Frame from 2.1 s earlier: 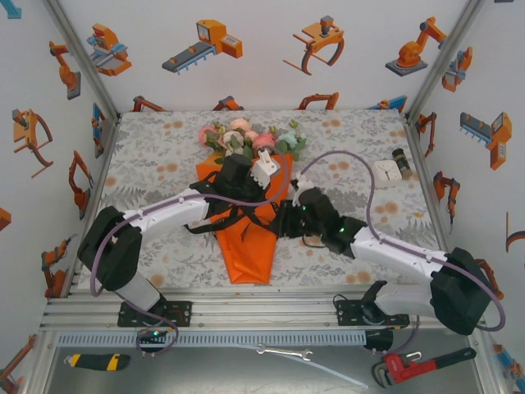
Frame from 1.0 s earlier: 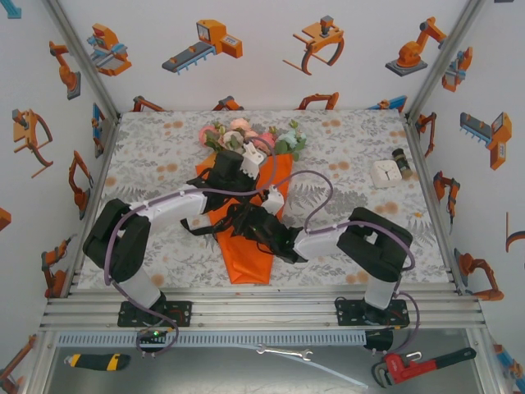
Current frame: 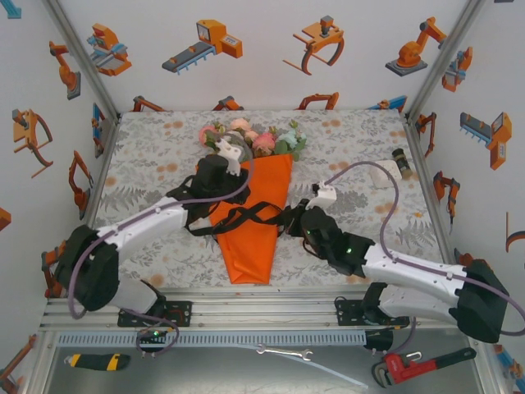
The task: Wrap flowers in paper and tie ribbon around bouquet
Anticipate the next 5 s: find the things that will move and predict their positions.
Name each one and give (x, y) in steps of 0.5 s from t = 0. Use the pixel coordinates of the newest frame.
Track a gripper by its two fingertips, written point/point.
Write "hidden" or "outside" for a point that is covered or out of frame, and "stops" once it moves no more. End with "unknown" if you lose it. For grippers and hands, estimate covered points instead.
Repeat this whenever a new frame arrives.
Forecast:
flower bouquet in orange wrapping: (249, 195) (249, 195) (249, 195) (251, 190) (252, 187) (253, 185) (253, 185) (253, 185) (253, 185) (253, 185) (253, 181)
black printed ribbon: (235, 213) (235, 215) (234, 216) (249, 218) (251, 224) (252, 225) (251, 225) (249, 224) (249, 224) stops
robot's left gripper: (237, 175)/(250, 179) (171, 231)/(187, 218) (181, 220)/(182, 218) (131, 213)/(131, 213) (120, 231)/(120, 231) (124, 224)/(125, 220) (187, 181)/(206, 180) (220, 204)/(234, 217) (226, 212)/(240, 225) (235, 222)/(235, 222) (219, 218)/(219, 218)
robot's right gripper: (292, 202)/(292, 202) (303, 197)/(303, 197) (306, 196)/(306, 196) (397, 189)/(397, 189) (413, 210)/(413, 210) (426, 200)/(426, 203) (355, 161)/(368, 165) (281, 224)/(288, 212) (271, 230)/(277, 219) (274, 217)/(274, 217) (289, 207)/(289, 207)

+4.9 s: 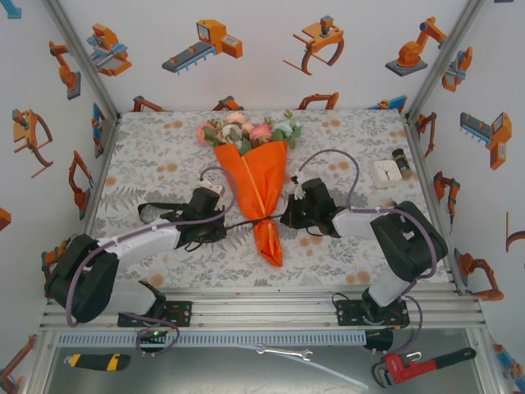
robot's left gripper: (224, 220)/(224, 220) (201, 217)/(201, 217) (187, 191)/(205, 190) (173, 198)/(198, 204) (172, 203)/(199, 211) (173, 204)/(200, 209) (186, 208)/(208, 214) (194, 219)/(210, 229) (199, 226)/(206, 230) (213, 201)/(213, 201) (213, 193)/(221, 197)
robot's right gripper: (284, 208)/(284, 208) (296, 208)/(296, 208) (306, 189)/(319, 190) (325, 207)/(343, 202) (323, 216)/(339, 211) (326, 215)/(326, 215) (327, 186)/(327, 186) (326, 184)/(326, 184) (324, 184)/(324, 184) (324, 179)/(324, 179) (314, 173)/(314, 173)

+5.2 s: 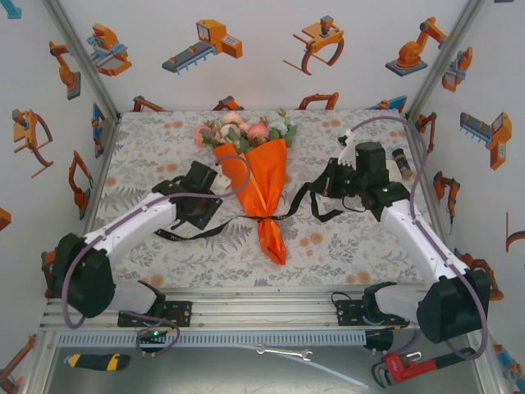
black printed ribbon: (252, 215) (252, 214) (252, 214) (254, 213) (249, 211) (242, 211) stops
robot's left gripper: (204, 208)/(212, 214) (198, 223)/(208, 232) (206, 227)/(206, 227) (236, 197)/(236, 197) (233, 199)/(233, 199) (234, 206)/(234, 206) (231, 206)/(231, 206) (238, 206)/(238, 206) (236, 206)/(236, 206) (237, 203)/(237, 203) (236, 201)/(236, 201)
robot's right gripper: (314, 174)/(314, 174) (313, 174)/(313, 174) (313, 174)/(313, 174) (304, 170)/(304, 170) (274, 165)/(274, 165) (240, 159)/(240, 159) (225, 165)/(235, 167) (224, 166)/(233, 166) (235, 164)/(249, 161) (249, 206)/(257, 191) (230, 213)/(234, 195)

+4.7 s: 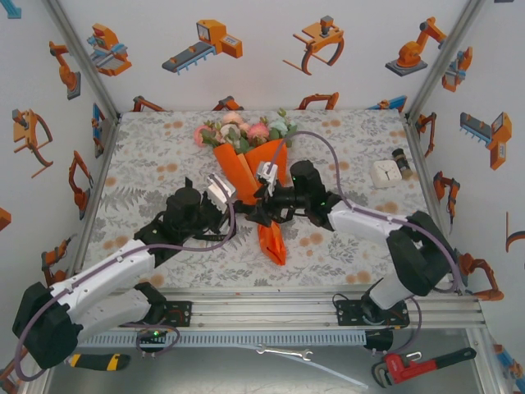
robot's left gripper: (236, 202)/(236, 202) (236, 201)/(236, 201) (236, 202)/(236, 202) (239, 202)/(239, 202) (210, 180)/(224, 180) (217, 198)/(229, 196) (231, 191)/(239, 191) (235, 191)/(235, 191) (231, 209)/(231, 209) (277, 221)/(277, 221) (275, 217)/(284, 214)
robot's right gripper: (242, 207)/(249, 189) (230, 205)/(232, 197) (233, 205)/(235, 197) (236, 203)/(236, 203) (248, 207)/(248, 207) (251, 216)/(251, 216) (252, 217)/(252, 217) (252, 213)/(252, 213) (252, 195)/(252, 195) (257, 188)/(257, 188) (259, 186)/(259, 186)

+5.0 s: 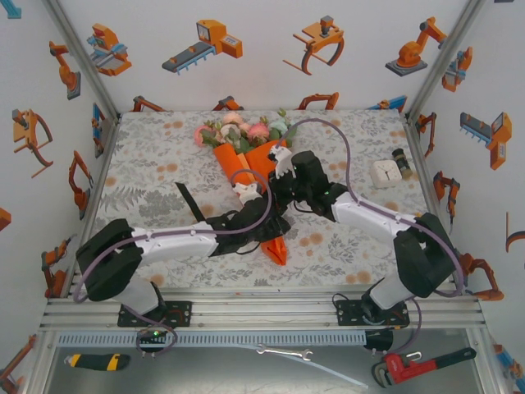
robot's left gripper: (275, 217)/(284, 214) (246, 199)/(258, 197) (229, 201)/(236, 196) (245, 202)/(252, 204) (252, 202)/(261, 206) (256, 201)/(256, 201) (252, 194)/(252, 194) (251, 192)/(251, 192) stops
robot's right gripper: (259, 186)/(259, 186) (258, 187)/(258, 187) (253, 201)/(253, 201) (252, 202)/(252, 202) (252, 202)/(252, 202) (260, 200)/(265, 196) (250, 230)/(260, 229) (242, 224)/(256, 226) (239, 218)/(252, 219) (274, 188)/(291, 181) (261, 186)/(263, 183)

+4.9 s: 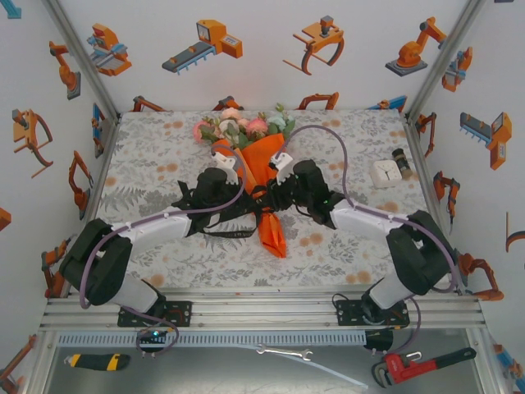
robot's left gripper: (252, 189)/(252, 189) (224, 181)/(237, 183) (208, 203)/(224, 206) (225, 204)/(225, 204) (257, 194)/(257, 194) (289, 205)/(291, 204) (276, 211)/(286, 208) (259, 194)/(271, 193) (231, 185)/(242, 179) (250, 184)/(253, 180) (251, 184)/(251, 184)
robot's right gripper: (260, 188)/(267, 183) (262, 180)/(262, 180) (261, 179)/(261, 179) (261, 179)/(261, 179) (260, 178)/(260, 178) (262, 177)/(262, 177) (263, 178)/(263, 178) (264, 179)/(264, 179) (259, 186)/(259, 186) (257, 185)/(257, 185) (262, 189)/(267, 184)

